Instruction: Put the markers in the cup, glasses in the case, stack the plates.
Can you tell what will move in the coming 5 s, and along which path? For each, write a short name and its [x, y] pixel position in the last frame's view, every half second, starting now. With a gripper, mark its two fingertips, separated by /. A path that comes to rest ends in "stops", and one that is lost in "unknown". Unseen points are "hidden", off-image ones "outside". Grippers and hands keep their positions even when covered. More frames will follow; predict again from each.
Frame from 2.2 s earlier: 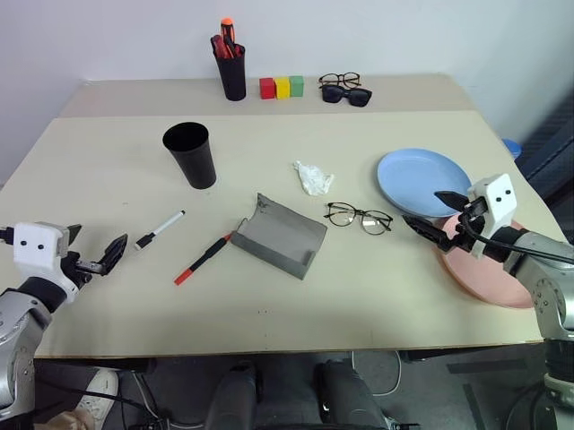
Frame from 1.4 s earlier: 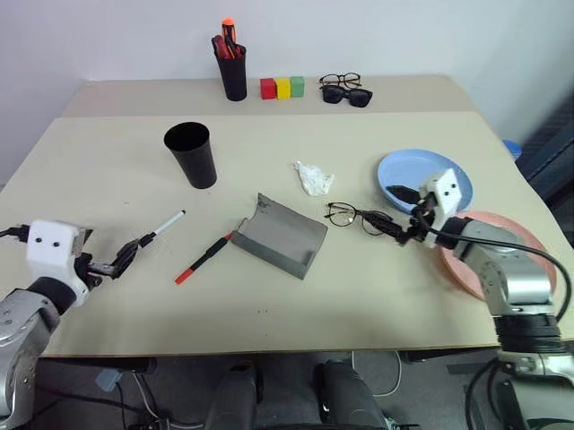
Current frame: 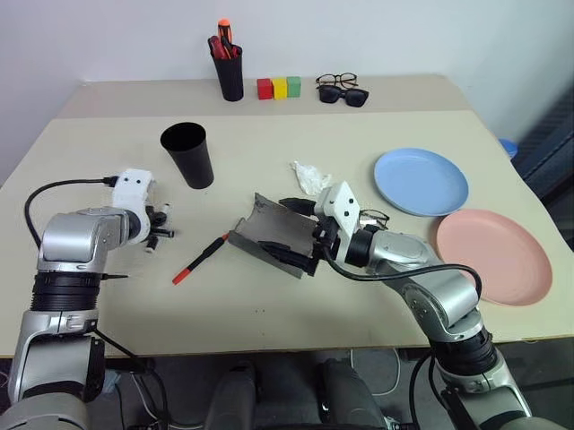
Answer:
white marker with black cap: [158, 228] [143, 83] [174, 96] hidden hidden hidden hidden hidden hidden hidden hidden
red and black marker: [203, 259] [203, 259] [203, 259] [203, 259] [203, 259] [200, 258] [192, 222] [147, 50] [170, 99] [193, 149] [193, 149]
left gripper: [151, 222]/[162, 225] [135, 74]/[147, 73] [166, 82]/[177, 81] [175, 145]/[193, 152] [175, 213]/[204, 230] [184, 243]/[209, 256] [193, 211]/[203, 215] [138, 36]/[151, 36] [144, 68]/[170, 67] [151, 100]/[190, 99] [207, 169]/[228, 192]
right gripper: [257, 242]/[279, 201] [250, 197]/[279, 167] [250, 185]/[281, 156] [257, 186]/[287, 156] [265, 189]/[293, 156] [258, 214]/[282, 175] [252, 236]/[272, 194] [231, 192]/[261, 157] [227, 181]/[261, 149] [224, 171]/[260, 142] [269, 220]/[293, 183]

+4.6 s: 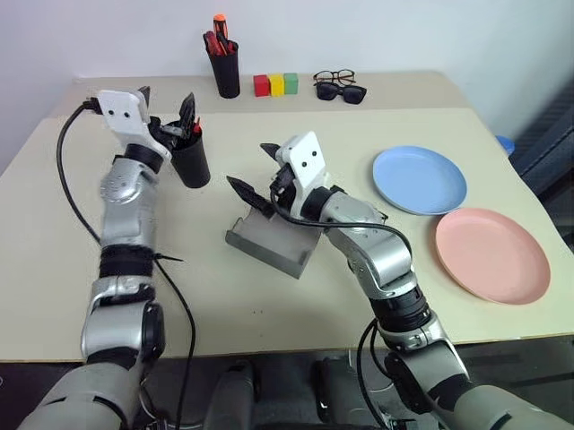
gray glasses case: [279, 236] [279, 236] [270, 226] [264, 223] stops
thin-rimmed round eyeglasses: [359, 218] [359, 218] [359, 218] [359, 218] [359, 218] [359, 218] [355, 213] [348, 206] [274, 203] [255, 224] [264, 233]
left gripper: [148, 86]/[192, 92] [222, 190]/[237, 216] [250, 240]/[255, 257] [254, 230]/[258, 251] [246, 222]/[254, 246] [247, 233]/[259, 257] [241, 237]/[254, 262] [225, 231]/[238, 255] [169, 242]/[190, 257] [164, 239]/[185, 253] [205, 204]/[219, 213]
right gripper: [226, 176]/[260, 144] [280, 231]/[302, 192] [306, 250]/[324, 208] [315, 239]/[335, 202] [338, 227]/[364, 201] [353, 221]/[375, 205] [352, 217]/[366, 206] [350, 212]/[357, 205] [280, 211]/[284, 204] [256, 228]/[259, 222] [273, 238]/[279, 219]

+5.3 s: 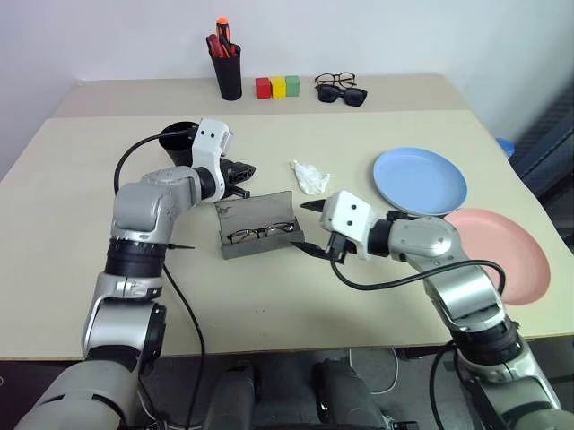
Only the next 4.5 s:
gray glasses case: [262, 223] [258, 230] [263, 241] stops
blue plate: [423, 182] [423, 182] [423, 182] [426, 175] [451, 171] [506, 258] [506, 263] stops
crumpled white tissue: [313, 178] [313, 178] [313, 178] [313, 178] [313, 178] [313, 178] [313, 178] [342, 173] [388, 182] [470, 238]
left gripper: [251, 167]/[256, 170] [252, 198]/[256, 203] [259, 240]/[263, 245] [290, 243]/[294, 251] [308, 231]/[311, 239] [323, 240]/[325, 247] [250, 223]/[255, 228] [262, 227]/[266, 232] [280, 232]/[284, 238] [315, 240]/[318, 247]
right gripper: [291, 242]/[300, 205] [314, 234]/[329, 202] [341, 216]/[358, 190] [392, 208]/[407, 193] [424, 209]/[434, 199] [435, 253]/[460, 236] [311, 192]/[342, 174] [342, 187]/[359, 176] [387, 195]/[395, 191] [456, 247]/[502, 230]

